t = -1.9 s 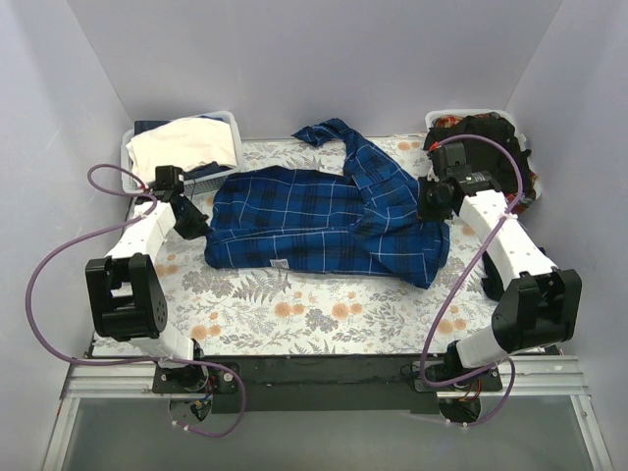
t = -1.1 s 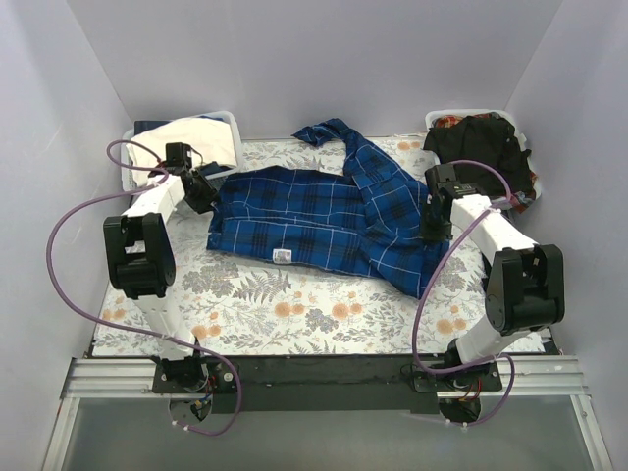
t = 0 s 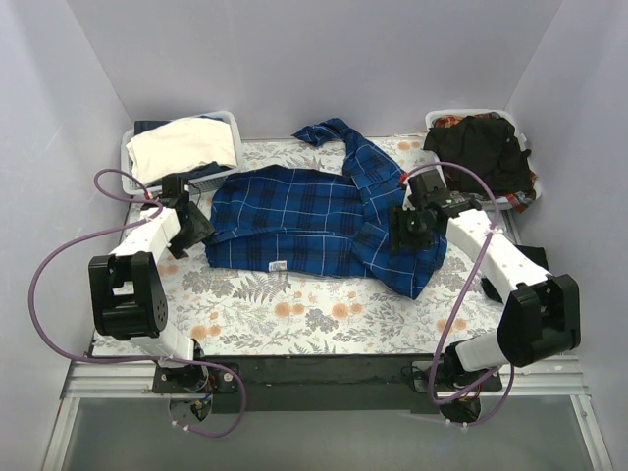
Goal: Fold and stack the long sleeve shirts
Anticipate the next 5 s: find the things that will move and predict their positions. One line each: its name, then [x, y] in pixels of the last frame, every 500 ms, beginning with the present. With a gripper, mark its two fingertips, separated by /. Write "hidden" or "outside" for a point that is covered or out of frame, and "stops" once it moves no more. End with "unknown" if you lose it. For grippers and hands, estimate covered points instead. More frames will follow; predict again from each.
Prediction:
blue plaid long sleeve shirt: [334, 217] [334, 218] [335, 220] [337, 222] [337, 222] [337, 222] [337, 223] [335, 228] [337, 234] stops
robot's left gripper: [187, 254]/[208, 239] [192, 239]/[211, 222] [185, 225]/[204, 203] [201, 245]/[212, 229] [217, 266]/[230, 245] [217, 272]/[223, 261] [226, 269]/[227, 267] [212, 267]/[213, 265] [200, 302]/[209, 278] [213, 277]/[223, 255] [224, 267]/[225, 265]
robot's right gripper: [389, 250]/[408, 249] [382, 272]/[400, 271] [394, 278]/[411, 279] [408, 282]/[426, 283] [417, 261]/[436, 264] [409, 261]/[428, 263] [407, 273]/[424, 276] [409, 293]/[425, 296] [420, 305]/[435, 309] [423, 296]/[439, 300] [426, 271]/[445, 275]

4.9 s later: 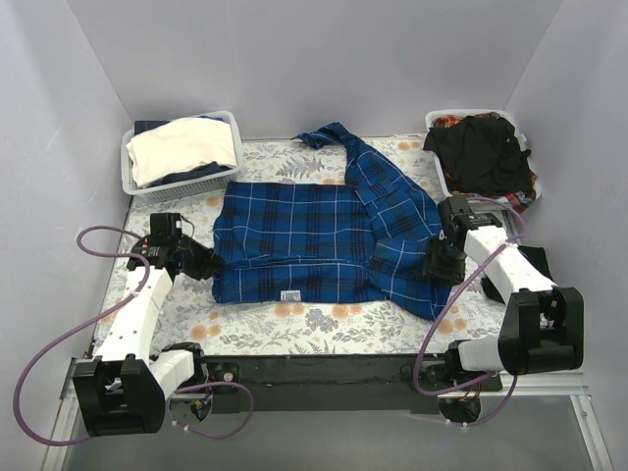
blue plaid long sleeve shirt: [338, 235] [339, 235] [339, 235] [339, 231] [335, 240] [327, 253] stops
robot's left gripper: [222, 266]/[225, 260] [221, 276]/[222, 274] [220, 283]/[222, 281] [211, 277]/[213, 274] [186, 278]/[187, 276] [192, 264]/[193, 262] [201, 274]/[203, 271] [194, 272]/[211, 251] [203, 259]/[219, 240] [207, 256]/[223, 238] [208, 264]/[225, 246]
robot's right gripper: [427, 282]/[442, 286] [428, 261]/[453, 265] [432, 259]/[432, 259] [458, 233]/[458, 233] [474, 252]/[474, 252] [448, 290]/[448, 290] [427, 253]/[427, 253] [425, 273]/[425, 273] [429, 293]/[442, 299] [428, 262]/[444, 267] [408, 279]/[414, 280]

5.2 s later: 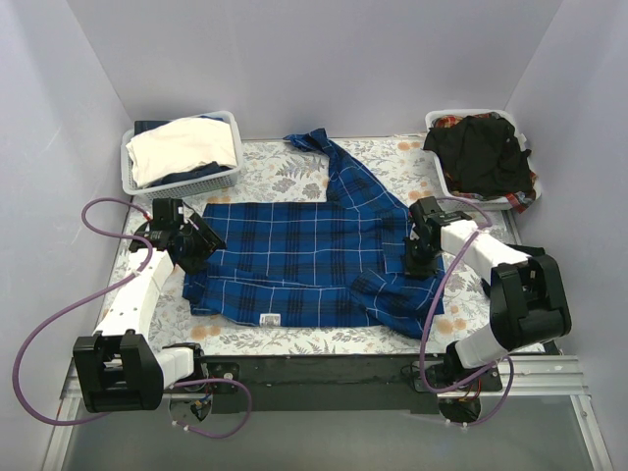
robot's left gripper: [208, 264]/[225, 247] [209, 265]/[226, 248] [211, 271]/[228, 254] [211, 274]/[228, 257] [210, 270]/[227, 254] [208, 256]/[225, 239] [208, 256]/[225, 239] [209, 254]/[227, 236] [210, 266]/[227, 248] [223, 246]/[238, 228] [273, 255]/[291, 240]
robot's right gripper: [407, 283]/[407, 283] [408, 234]/[410, 235] [383, 260]/[400, 259] [395, 264]/[395, 264] [391, 228]/[391, 228] [347, 164]/[347, 164] [327, 106]/[327, 106] [307, 109]/[307, 109] [330, 176]/[330, 176] [312, 228]/[312, 228] [336, 303]/[356, 289]

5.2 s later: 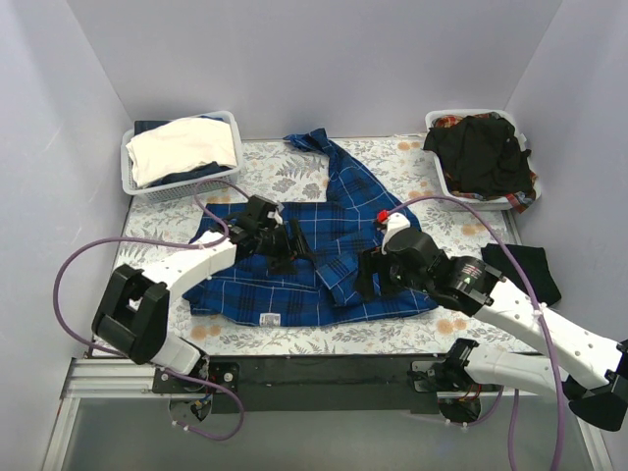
robot's left gripper: [297, 271]/[316, 259] [324, 272]/[327, 271] [317, 196]/[320, 196] [286, 178]/[289, 178] [271, 224]/[273, 223] [265, 227]/[267, 227] [263, 235]/[265, 235] [253, 265]/[255, 264] [254, 268]/[256, 267] [255, 267]/[257, 266] [255, 272]/[274, 265]
robot's right gripper: [354, 284]/[379, 276] [372, 278]/[398, 276] [389, 269]/[414, 272] [393, 247]/[417, 252] [371, 223]/[391, 227] [368, 241]/[381, 243] [380, 289]/[385, 290] [375, 275]/[393, 278] [373, 265]/[384, 268] [386, 263]/[386, 263] [402, 268]/[402, 268]

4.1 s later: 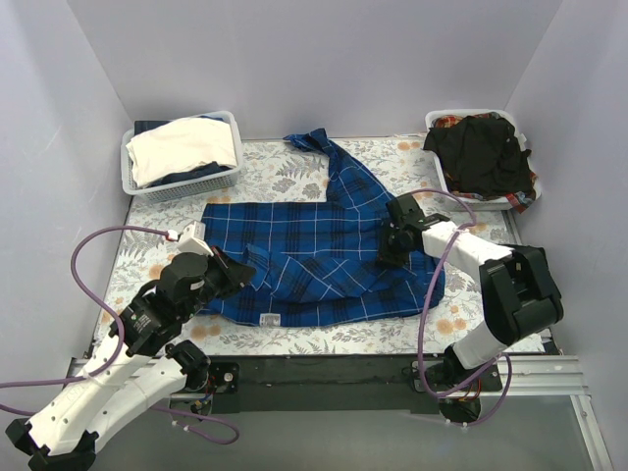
robot's left gripper: [254, 268]/[256, 268] [258, 265]/[260, 264] [250, 278]/[277, 267] [275, 265]/[299, 255] [279, 270]/[293, 265] [282, 273]/[286, 272] [274, 261]/[277, 260] [265, 219]/[268, 218] [292, 183]/[295, 183] [256, 251]/[263, 248] [240, 289]/[255, 277]
robot's right gripper: [376, 263]/[380, 265] [395, 260]/[395, 260] [401, 271]/[401, 271] [401, 278]/[401, 278] [401, 278]/[401, 278] [401, 278]/[401, 278] [402, 278]/[402, 278] [405, 272]/[405, 272] [408, 271]/[408, 271] [400, 279]/[400, 279] [396, 284]/[401, 287]

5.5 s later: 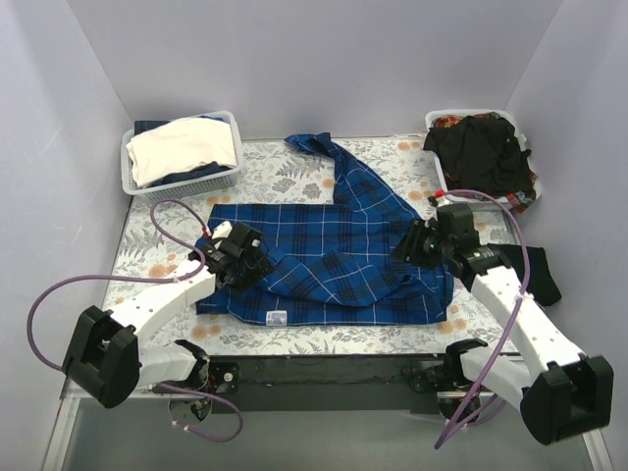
blue plaid long sleeve shirt: [329, 254] [329, 254] [328, 254] [327, 254] [325, 251] [326, 254] [326, 254] [326, 254] [325, 256] [327, 262] [333, 270]
robot's left gripper: [249, 284]/[268, 271] [225, 296]/[241, 279] [222, 306]/[232, 290] [218, 304]/[227, 288] [217, 294]/[226, 278] [200, 279]/[209, 262] [185, 273]/[194, 257] [229, 261]/[240, 249] [242, 294]/[255, 281] [237, 308]/[249, 292] [224, 239]/[240, 220]
robot's right gripper: [390, 253]/[402, 256] [311, 240]/[327, 236] [278, 264]/[290, 258] [280, 259]/[280, 259] [279, 182]/[279, 182] [255, 262]/[255, 262] [258, 286]/[273, 271] [343, 262]/[358, 259] [371, 284]/[382, 285] [377, 298]/[388, 300] [383, 247]/[399, 248]

